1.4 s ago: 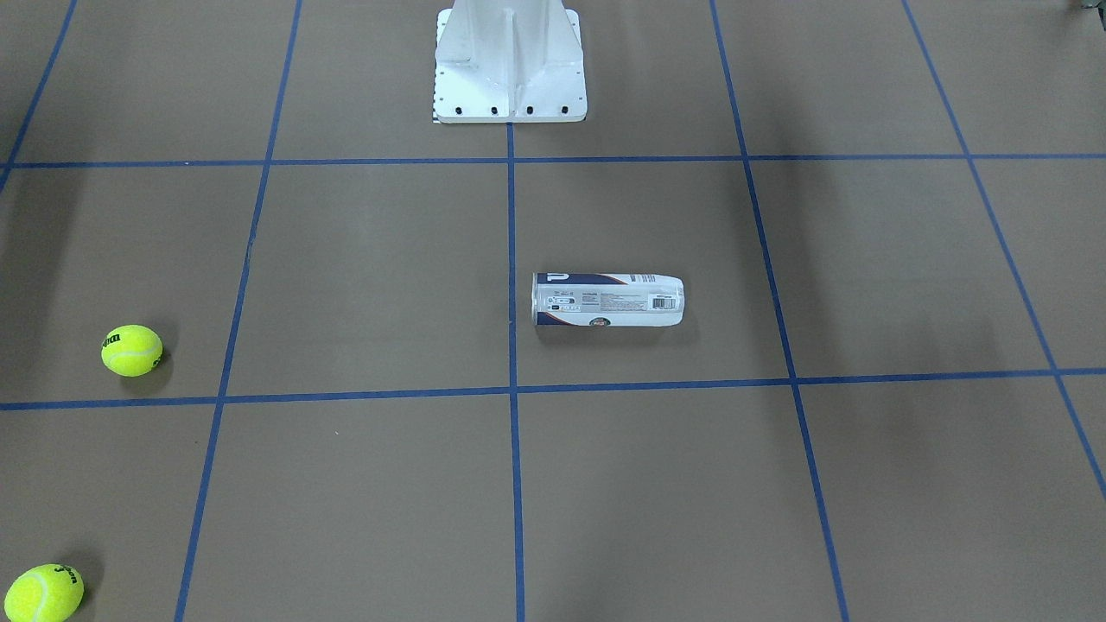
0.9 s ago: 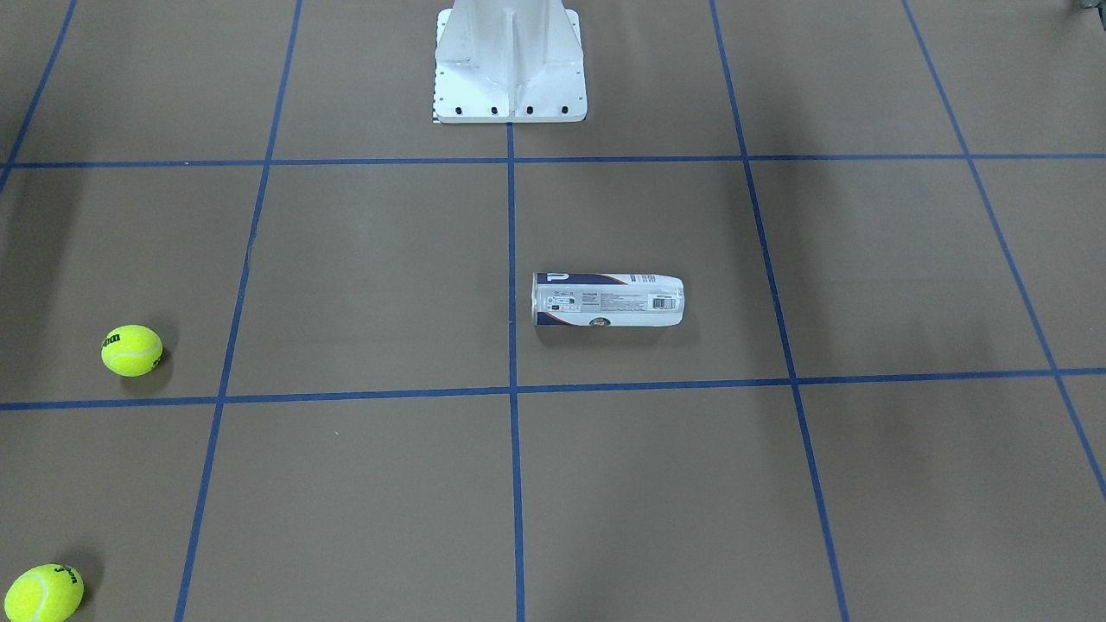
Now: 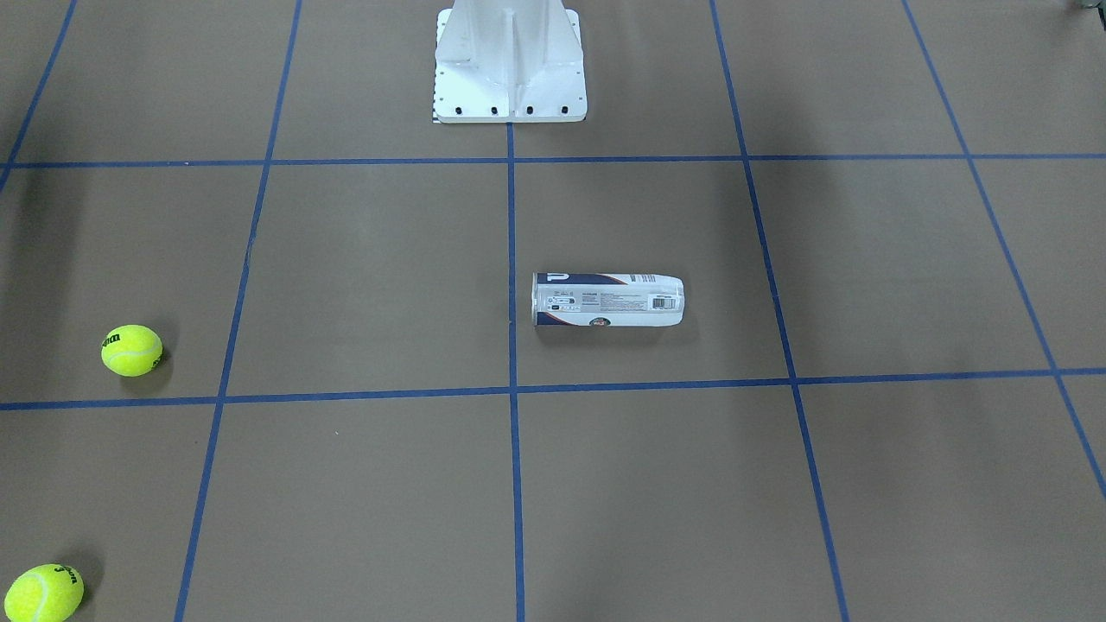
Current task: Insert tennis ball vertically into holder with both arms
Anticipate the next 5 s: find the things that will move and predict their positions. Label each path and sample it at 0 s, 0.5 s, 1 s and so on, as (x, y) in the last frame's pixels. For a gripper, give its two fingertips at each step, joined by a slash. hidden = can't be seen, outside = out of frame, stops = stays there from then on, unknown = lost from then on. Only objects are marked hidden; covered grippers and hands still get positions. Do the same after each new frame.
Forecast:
robot's left gripper: outside outside outside outside (1028, 337)/(949, 283) (864, 330)/(805, 264) (725, 307)/(691, 241) (658, 302)/(635, 237) (615, 310)/(604, 255) (581, 299)/(577, 249) (550, 299)/(542, 250)

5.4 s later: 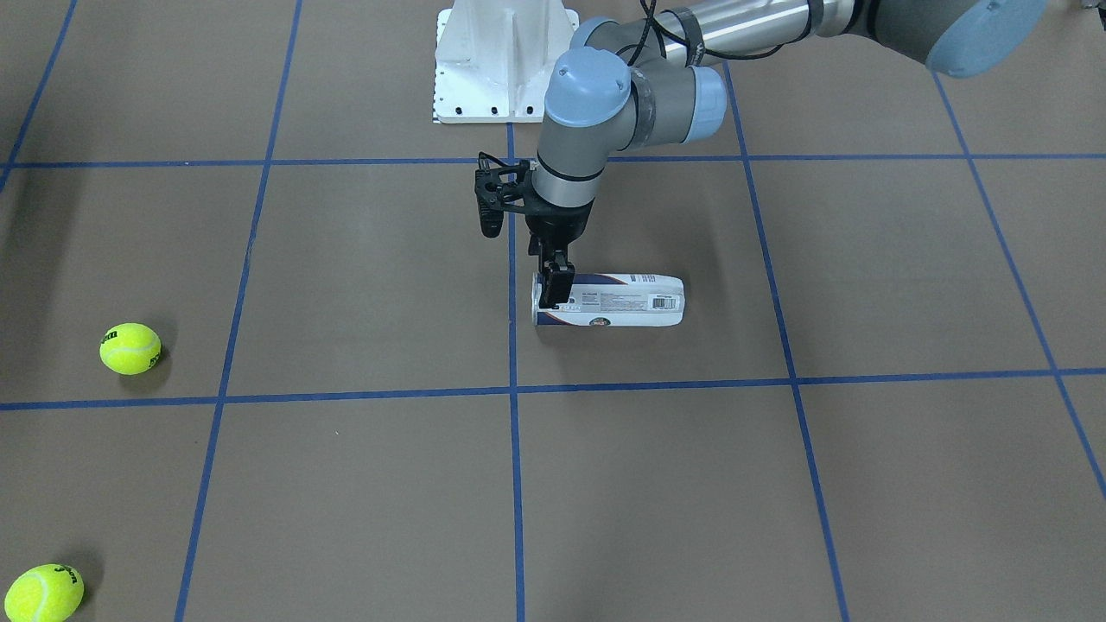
white and blue tennis ball can: (608, 299) (609, 299) (610, 299) (610, 300) (609, 304) (609, 309) (604, 310) (587, 297) (552, 284) (501, 268) (451, 253)
robot's left gripper: (546, 307)/(536, 259) (545, 314)/(535, 266) (539, 317)/(531, 270) (536, 326)/(529, 280) (533, 328)/(533, 284) (535, 333)/(537, 291) (536, 334)/(538, 294) (520, 322)/(523, 286) (467, 273)/(466, 234) (411, 226)/(399, 178) (418, 245)/(397, 192)

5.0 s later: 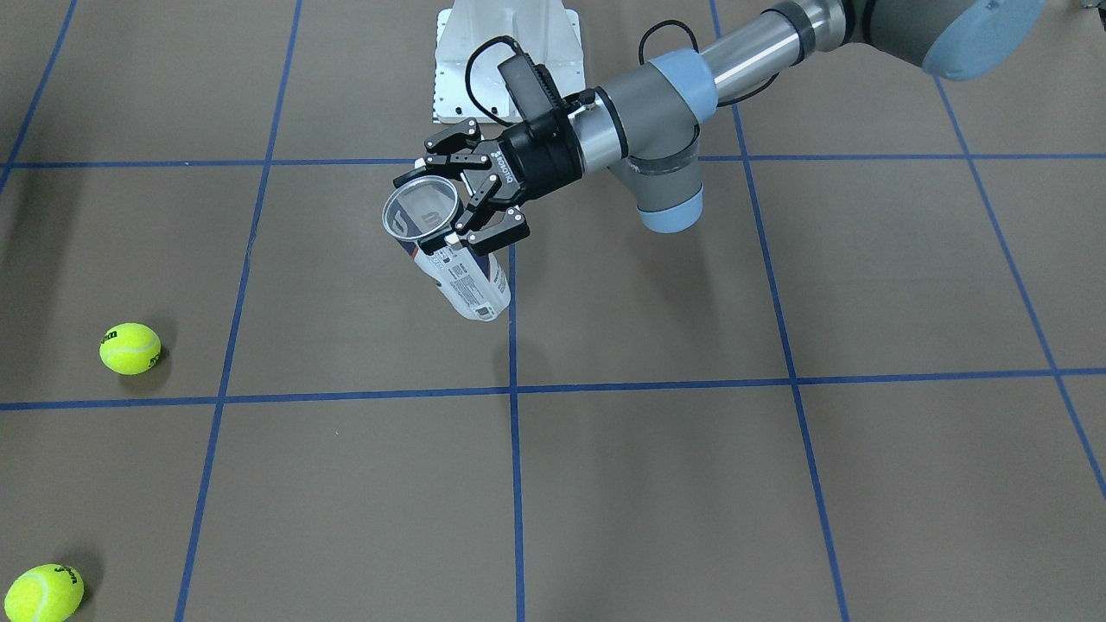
white and blue tennis ball can: (449, 252) (466, 269) (483, 285) (498, 300) (504, 306) (505, 304) (501, 300) (498, 295) stops
robot's left gripper: (419, 245)/(397, 192) (457, 266)/(428, 212) (492, 304)/(459, 248) (503, 315)/(469, 260) (507, 316)/(474, 264) (505, 315)/(473, 265) (501, 311)/(470, 261) (497, 306)/(466, 255) (495, 304)/(464, 253) stops
robot's right gripper: outside outside outside outside outside outside outside outside (88, 314)/(18, 308) (124, 334)/(55, 331) (140, 337)/(72, 336)

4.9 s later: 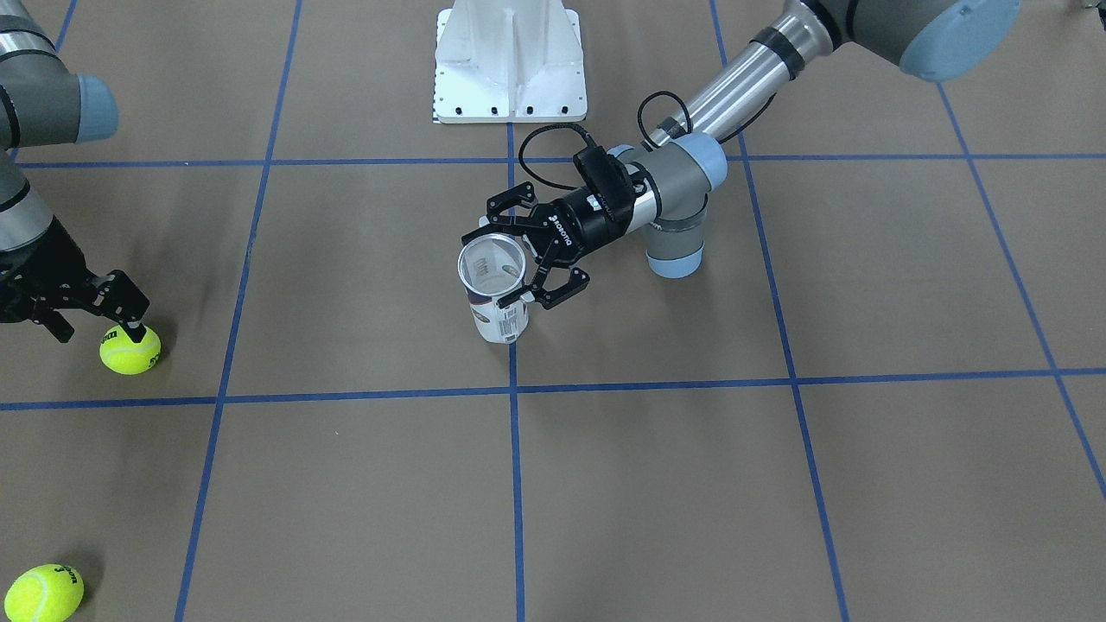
yellow tennis ball: (131, 349) (131, 349) (131, 349) (131, 349) (131, 349) (154, 332) (188, 307) (244, 279) (335, 247) (426, 215) (472, 215)
robot's right gripper: (137, 337)/(69, 335) (143, 338)/(75, 337) (145, 338)/(77, 337) (149, 346)/(84, 348) (160, 347)/(98, 349) (160, 346)/(114, 347) (197, 320)/(148, 322) (290, 288)/(237, 284) (395, 246)/(341, 240) (482, 225)/(428, 217) (514, 249)/(461, 237)

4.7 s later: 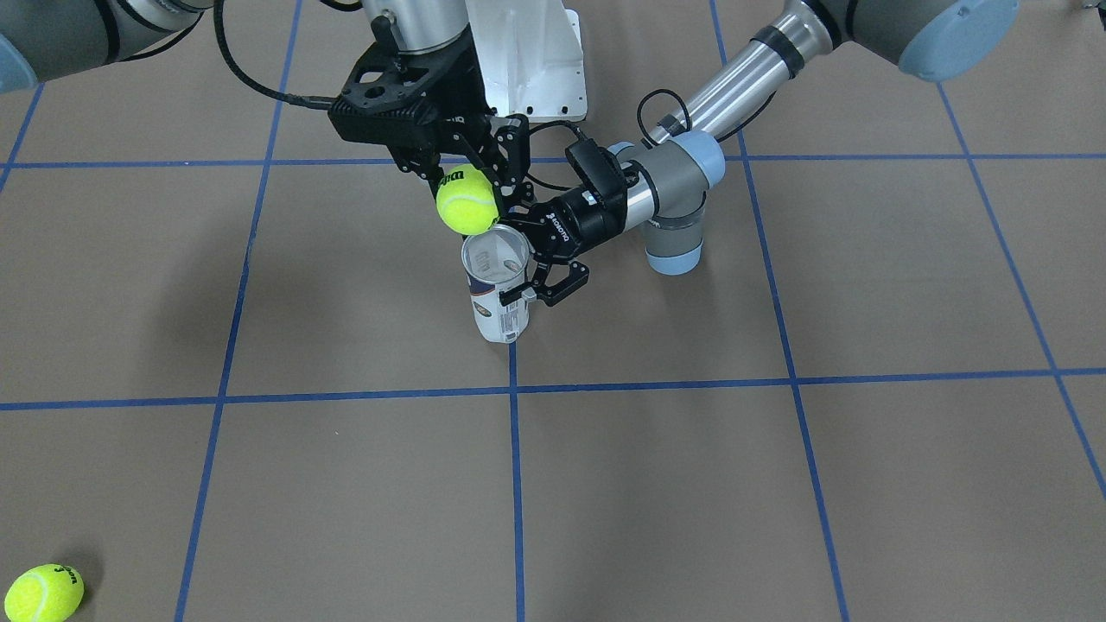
yellow tennis ball: (468, 200) (476, 228) (484, 255) (493, 284) (505, 316) stops
robot's right gripper: (502, 232)/(448, 223) (520, 258)/(467, 246) (521, 260)/(470, 247) (531, 255)/(460, 239) (532, 252)/(460, 237) (491, 272)/(416, 259) (356, 328)/(270, 321) (149, 428)/(51, 434) (9, 524)/outside outside (33, 565)/outside

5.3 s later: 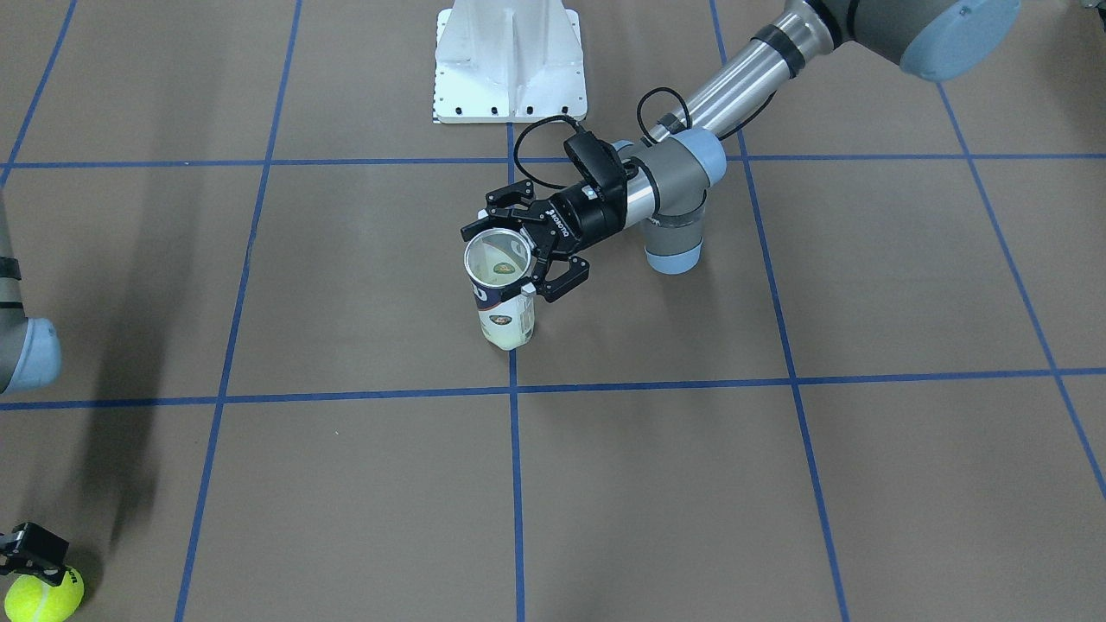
yellow tennis ball: (45, 594) (44, 595) (43, 596) (84, 574) (142, 543) (231, 469) (365, 333) (432, 274) (469, 251) (487, 256) (497, 274)
robot's right gripper: (56, 571)/outside (84, 577)/(2, 585) (87, 576)/(6, 583) (86, 591)/(25, 596) (150, 565)/(85, 565) (306, 467)/(247, 460) (426, 331)/(368, 322) (473, 289)/(418, 280) (503, 268)/(449, 262) (519, 261)/(467, 256) (533, 252)/(460, 244)

